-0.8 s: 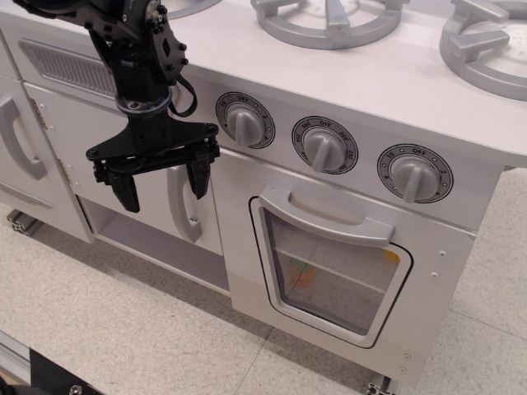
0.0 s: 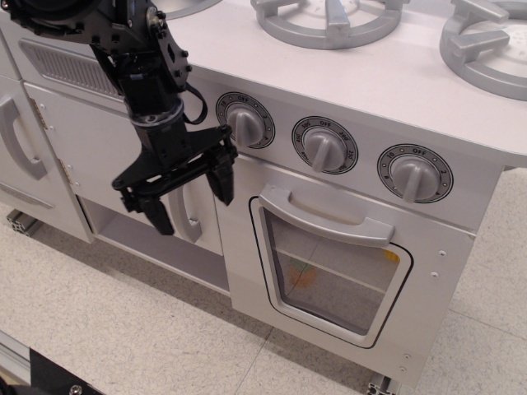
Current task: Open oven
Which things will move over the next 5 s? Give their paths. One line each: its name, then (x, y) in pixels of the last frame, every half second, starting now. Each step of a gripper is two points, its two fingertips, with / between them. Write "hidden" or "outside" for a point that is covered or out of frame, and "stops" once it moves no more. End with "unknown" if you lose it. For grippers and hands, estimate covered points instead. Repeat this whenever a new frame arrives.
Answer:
white oven door with window: (333, 270) (333, 270) (333, 270) (333, 271) (327, 287) (321, 303) (321, 303) (321, 304) (321, 306) (340, 345) (393, 368)
black two-finger gripper: (167, 234)/(227, 204) (212, 243)/(265, 207) (256, 252)/(302, 209) (266, 260)/(311, 214) (245, 275)/(296, 232) (192, 265)/(256, 230) (175, 195)/(240, 171) (171, 204)/(238, 191) (167, 212)/(236, 211) (173, 278)/(246, 279) (205, 339)/(282, 337)

